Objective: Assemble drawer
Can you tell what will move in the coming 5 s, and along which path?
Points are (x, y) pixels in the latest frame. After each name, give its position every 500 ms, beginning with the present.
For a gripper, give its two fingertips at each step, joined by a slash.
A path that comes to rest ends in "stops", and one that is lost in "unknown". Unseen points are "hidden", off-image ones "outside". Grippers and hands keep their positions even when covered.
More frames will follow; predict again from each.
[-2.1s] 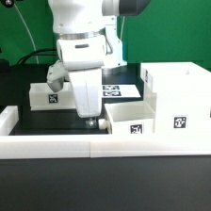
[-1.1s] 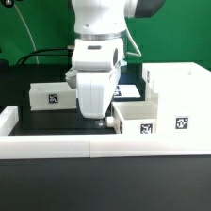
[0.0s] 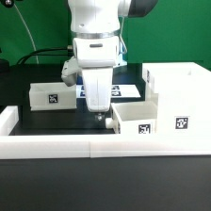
white drawer with knob: (138, 119) (142, 118) (142, 120) (142, 120) (142, 120) (142, 120) (142, 120) (142, 120) (148, 120) stops
gripper: (100, 121)/(101, 118) (115, 120)/(115, 116) (106, 119)/(107, 116) (95, 121)/(97, 118) (100, 124)/(101, 121) (106, 124)/(107, 120) (106, 124)/(107, 120) (105, 125)/(106, 121) (112, 127)/(113, 123) (118, 127)/(118, 124) (107, 128)/(108, 124)

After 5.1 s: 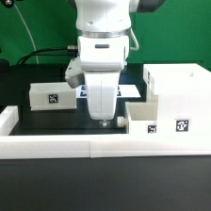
white drawer with knob: (149, 120) (158, 120) (166, 120) (171, 120) stops
gripper: (105, 128)/(105, 124) (117, 126)/(117, 123) (128, 125)/(128, 121) (128, 124)/(129, 120) (106, 118)/(109, 111) (86, 102)/(95, 88) (76, 98)/(89, 85) (68, 96)/(90, 87) (59, 90)/(89, 85) (55, 89)/(87, 86) (52, 91)/(84, 90)

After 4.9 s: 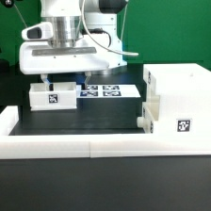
white drawer with knob: (53, 96) (53, 96) (53, 96) (51, 96) (53, 95) (61, 93) (75, 90) (86, 90) (98, 89) (106, 90) (113, 92)
gripper: (51, 91)/(84, 89) (55, 95)/(87, 94) (64, 96)/(81, 96) (71, 96)/(75, 96) (72, 96)/(76, 96) (81, 93)/(85, 93) (94, 89)/(98, 88) (104, 85)/(107, 84) (114, 82)/(117, 81) (112, 85)/(114, 83) (107, 89)/(108, 87)

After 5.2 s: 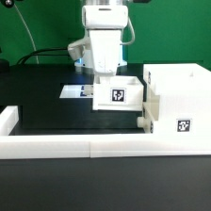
white drawer with knob: (116, 93) (118, 93) (119, 94) (114, 95) (109, 96) (107, 97) (110, 98) (113, 99) (116, 101) (121, 102) (127, 101)
gripper: (105, 91)/(105, 88) (105, 92)/(105, 89) (105, 93)/(105, 91) (101, 95)/(101, 93) (97, 96)/(96, 94) (95, 97)/(95, 95) (98, 98)/(98, 96) (102, 99)/(102, 97) (104, 101)/(104, 99) (108, 102)/(108, 100) (113, 101)/(113, 99)

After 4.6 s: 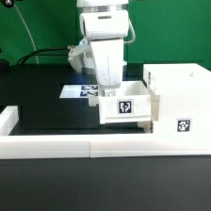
white drawer with knob: (123, 102) (128, 101) (129, 101) (131, 102) (132, 102) (133, 102) (133, 102) (133, 102) (134, 101) (135, 100) (138, 100)
gripper: (110, 102)/(110, 100) (114, 101)/(114, 99) (115, 101)/(114, 99) (116, 101)/(116, 99) (118, 102)/(118, 100) (119, 102)/(119, 100) (120, 102)/(120, 100) (121, 101)/(121, 99) (122, 100)/(122, 98) (123, 99)/(123, 96) (126, 99)/(125, 93)

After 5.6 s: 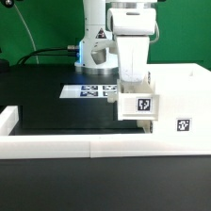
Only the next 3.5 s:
white drawer with knob: (141, 100) (141, 100) (141, 100) (141, 100) (141, 100) (151, 100) (163, 100) (172, 100)
gripper: (129, 99)/(128, 90) (129, 94)/(127, 80) (120, 84)/(119, 70) (109, 84)/(109, 71) (92, 97)/(94, 85) (108, 102)/(110, 93) (123, 105)/(125, 99) (132, 105)/(133, 101)

